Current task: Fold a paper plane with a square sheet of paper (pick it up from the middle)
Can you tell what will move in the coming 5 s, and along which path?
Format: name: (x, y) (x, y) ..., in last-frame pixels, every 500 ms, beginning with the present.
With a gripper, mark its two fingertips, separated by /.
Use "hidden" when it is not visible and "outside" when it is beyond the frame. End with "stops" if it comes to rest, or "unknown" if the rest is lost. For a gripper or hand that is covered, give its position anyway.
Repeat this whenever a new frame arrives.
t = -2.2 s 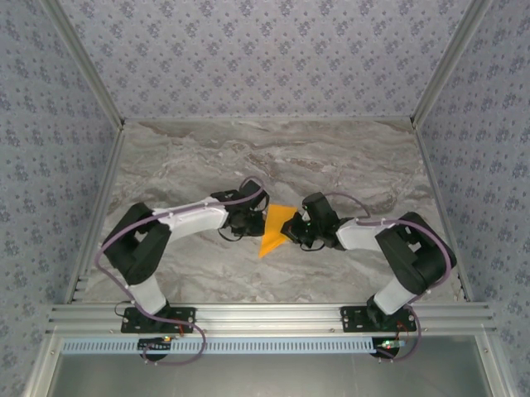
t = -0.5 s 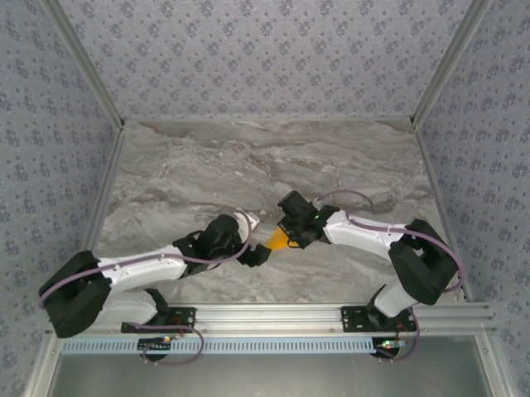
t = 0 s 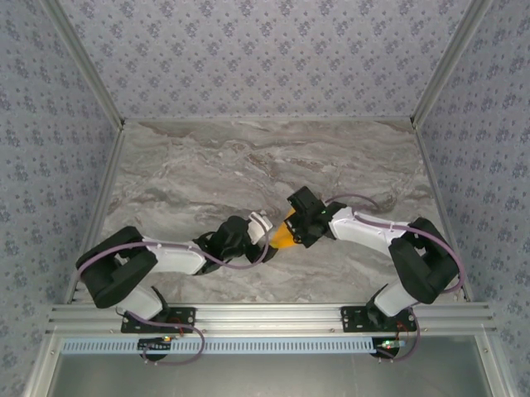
robot's left gripper: (263, 230)/(276, 245) (271, 234)/(281, 248) (278, 235)/(282, 241) (276, 239)/(279, 243) (278, 241)/(280, 242) (282, 242)/(284, 242) (282, 244)/(284, 244) (280, 242)/(286, 241) (273, 236)/(280, 235) (282, 240)/(283, 240) (280, 244)/(281, 244)
robot's right gripper: (292, 232)/(292, 232) (291, 236)/(291, 236) (289, 237)/(290, 238) (290, 222)/(301, 236) (300, 224)/(313, 236) (294, 228)/(304, 237) (288, 229)/(298, 236) stops

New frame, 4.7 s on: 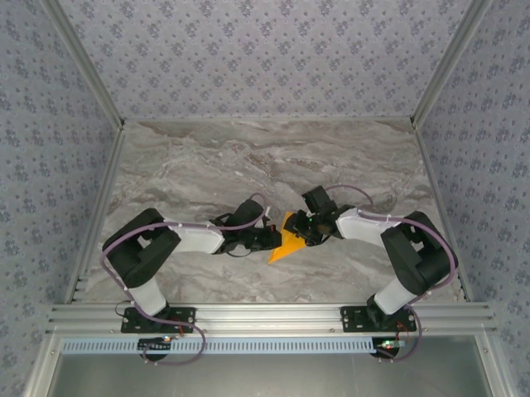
robot's left gripper: (281, 243)/(282, 242) (280, 244)/(280, 243) (278, 243)/(279, 243) (276, 242)/(278, 242) (272, 237)/(279, 236) (278, 235)/(286, 234) (283, 240)/(288, 239) (288, 235)/(288, 235) (290, 234)/(293, 234) (295, 238)/(300, 239) (290, 233)/(290, 233)
robot's right gripper: (287, 230)/(297, 236) (289, 231)/(298, 236) (291, 232)/(298, 237) (293, 233)/(298, 237) (293, 232)/(299, 237) (293, 232)/(300, 236) (297, 232)/(304, 236) (304, 231)/(311, 236) (306, 232)/(313, 237) (301, 229)/(308, 234) (308, 235)/(313, 238)

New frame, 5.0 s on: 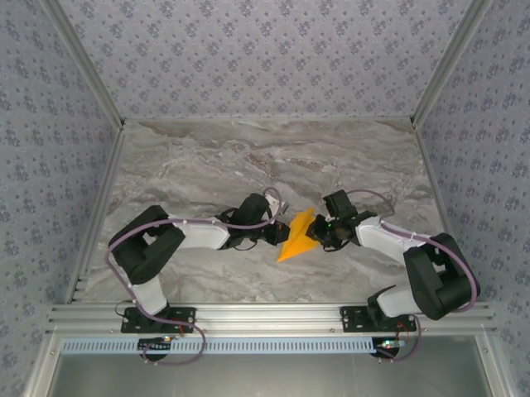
orange paper sheet: (298, 235) (272, 222) (267, 231) (276, 235) (278, 235) (280, 235) stops
robot's left gripper: (290, 233)/(290, 233) (257, 220)/(258, 221) (254, 230)/(255, 230) (267, 236)/(268, 236) (274, 239)/(275, 240) (274, 238)/(275, 238) (277, 235)/(279, 235) (277, 236)/(279, 235) (273, 239)/(278, 238) (271, 246)/(278, 246) (276, 242)/(277, 242)
robot's right gripper: (308, 235)/(313, 238) (295, 223)/(300, 225) (285, 224)/(289, 226) (280, 229)/(284, 231) (285, 234)/(286, 235) (285, 234)/(288, 235) (283, 231)/(290, 235) (282, 226)/(290, 230) stops

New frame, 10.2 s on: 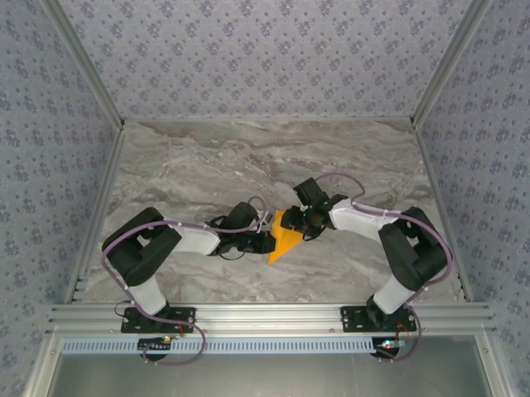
robot's left gripper: (275, 247)/(276, 247) (275, 247)/(276, 247) (275, 244)/(277, 244) (277, 236)/(280, 236) (273, 238)/(276, 238) (278, 232)/(282, 232) (281, 238)/(282, 238) (277, 241)/(277, 241) stops

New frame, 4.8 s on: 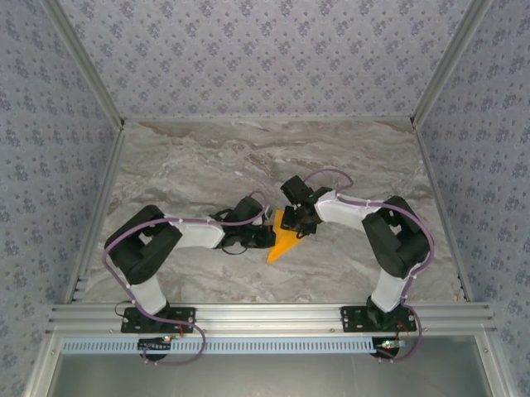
robot's right gripper: (287, 227)/(297, 230) (287, 221)/(290, 222) (284, 232)/(284, 232) (283, 231)/(283, 231) (282, 231)/(282, 231) (281, 230)/(281, 231) (278, 231)/(279, 232) (277, 233)/(277, 233) (276, 233)/(276, 233) (275, 232)/(276, 232) (273, 237)/(274, 237)

